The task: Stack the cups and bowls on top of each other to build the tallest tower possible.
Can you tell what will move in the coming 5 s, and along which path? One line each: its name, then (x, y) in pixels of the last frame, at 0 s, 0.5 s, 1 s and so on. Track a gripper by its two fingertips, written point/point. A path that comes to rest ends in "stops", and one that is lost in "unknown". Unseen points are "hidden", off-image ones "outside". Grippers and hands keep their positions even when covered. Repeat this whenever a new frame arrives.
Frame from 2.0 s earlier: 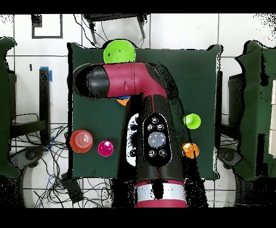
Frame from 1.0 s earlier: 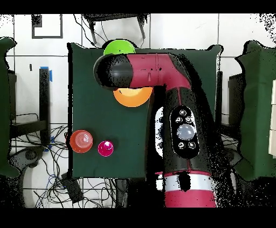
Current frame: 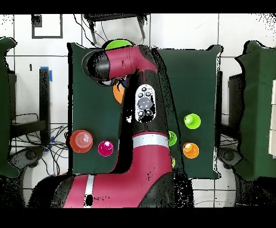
gripper: (123, 73)/(123, 73) (135, 74)/(135, 74) (133, 75)/(133, 75) (128, 80)/(128, 80) (129, 80)/(129, 80) (125, 80)/(131, 84) (125, 80)/(131, 85) (123, 78)/(130, 84) (121, 77)/(128, 82) (123, 74)/(130, 80) (129, 82)/(136, 88)

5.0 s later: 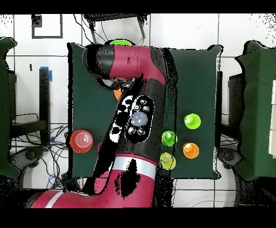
gripper: (128, 80)/(135, 86) (139, 87)/(145, 94) (159, 83)/(166, 90) (171, 82)/(178, 89) (168, 92)/(174, 99) (166, 105)/(172, 111) (169, 112)/(175, 119) (167, 120)/(173, 127) (163, 123)/(169, 129) (162, 118)/(168, 124) (160, 114)/(166, 120)

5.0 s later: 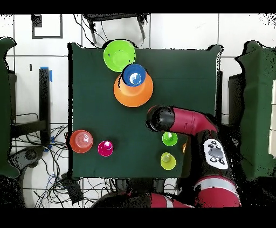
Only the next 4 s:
gripper: (160, 114)/(166, 120) (159, 114)/(165, 120) (159, 116)/(165, 122) (160, 118)/(166, 124) (166, 123)/(173, 128) (167, 126)/(173, 131) (163, 134)/(170, 139) (162, 140)/(168, 145) (163, 141)/(163, 141)

